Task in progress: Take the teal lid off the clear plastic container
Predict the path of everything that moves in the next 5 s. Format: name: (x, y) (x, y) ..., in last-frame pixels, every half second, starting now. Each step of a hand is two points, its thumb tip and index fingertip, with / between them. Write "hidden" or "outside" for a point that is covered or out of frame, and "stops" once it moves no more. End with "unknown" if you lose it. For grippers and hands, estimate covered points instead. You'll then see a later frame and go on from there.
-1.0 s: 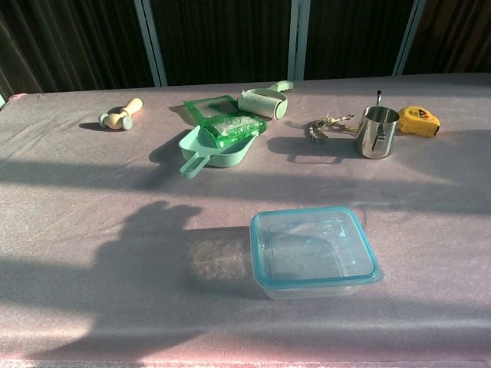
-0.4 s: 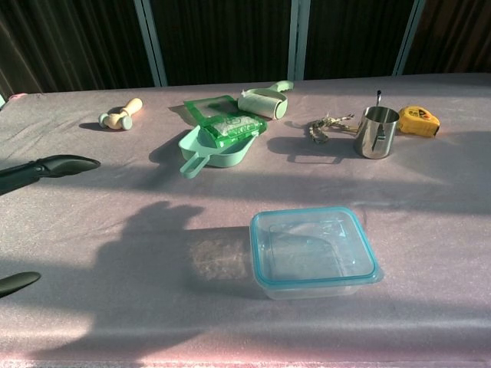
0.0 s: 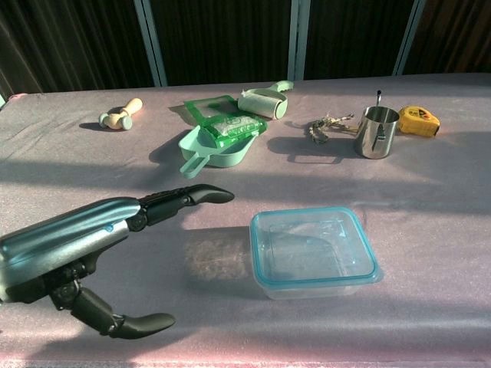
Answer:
teal plastic lid: (313, 247) (313, 247) (313, 247) (316, 244) (321, 239) (320, 240) (322, 238) (319, 240) (317, 240) stops
clear plastic container: (313, 255) (313, 255) (313, 255) (316, 251) (320, 246) (319, 247) (321, 245) (318, 247) (317, 247) stops
left robot hand: (173, 319)/(232, 197) (255, 314)/(300, 206) (278, 297)/(314, 199) (286, 290)/(315, 199) (296, 284)/(319, 191) (293, 285)/(321, 191) (293, 281)/(322, 186) (290, 283)/(319, 190) (289, 283)/(318, 192) (288, 284)/(316, 193) (286, 284)/(314, 194)
right robot hand: outside outside outside outside outside outside (426, 258)/(377, 204) (379, 278)/(348, 243) (375, 276)/(348, 244) (376, 272)/(351, 240) (374, 264)/(350, 232)

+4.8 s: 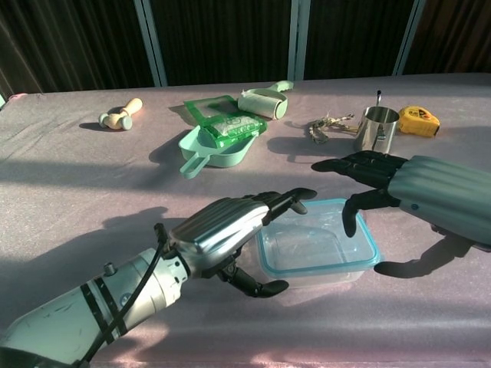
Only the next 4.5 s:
teal plastic lid: (316, 238) (315, 236) (312, 232) (318, 238) (318, 236) (327, 195) (356, 162) (387, 172) (394, 196) (393, 205)
clear plastic container: (315, 245) (314, 245) (312, 243) (317, 249) (315, 248) (305, 228) (287, 227) (278, 232) stops
left robot hand: (288, 284)/(315, 194) (285, 284)/(313, 195) (280, 285)/(310, 196) (282, 291)/(314, 200) (280, 288)/(313, 197) (262, 230)/(287, 138) (225, 186)/(242, 95) (164, 182)/(184, 92) outside outside
right robot hand: (375, 268)/(351, 235) (372, 259)/(348, 226) (364, 238)/(341, 203) (353, 244)/(338, 220) (347, 244)/(361, 237) (352, 215)/(374, 208) (377, 184)/(401, 178) (402, 189)/(423, 184) outside outside

